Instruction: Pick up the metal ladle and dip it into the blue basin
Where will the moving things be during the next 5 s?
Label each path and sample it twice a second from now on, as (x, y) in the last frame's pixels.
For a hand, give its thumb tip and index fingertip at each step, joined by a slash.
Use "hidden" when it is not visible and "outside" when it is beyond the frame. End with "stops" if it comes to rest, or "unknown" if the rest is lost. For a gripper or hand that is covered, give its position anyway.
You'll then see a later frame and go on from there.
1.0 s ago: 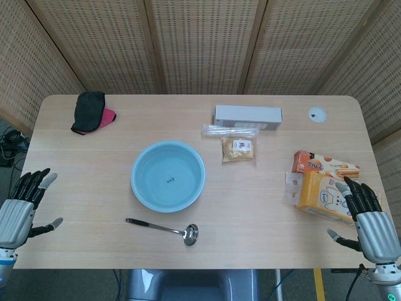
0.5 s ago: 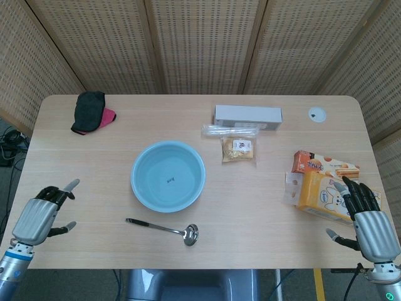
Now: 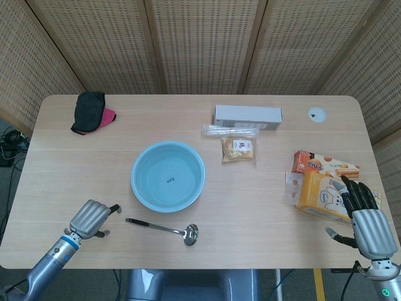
metal ladle with black handle: (165, 230) (165, 230) (165, 230) (164, 231) (162, 235) (161, 236) (158, 234) (155, 217) (153, 184) (160, 174) (161, 173)
left robot hand: (109, 232)/(120, 212) (128, 229)/(137, 215) (140, 229)/(148, 217) (142, 230)/(150, 219) (143, 230)/(149, 221) (142, 228)/(148, 220) (139, 226)/(145, 218) (133, 208)/(139, 200) (129, 178)/(135, 169) (138, 169)/(144, 160) (141, 168)/(147, 160)
right robot hand: (326, 228)/(333, 181) (325, 228)/(331, 181) (326, 227)/(334, 181) (327, 227)/(335, 180) (328, 226)/(336, 180) (328, 226)/(336, 179) (328, 226)/(336, 179) (329, 224)/(339, 178) (333, 221)/(344, 175) (335, 220)/(347, 173) (337, 218)/(349, 171)

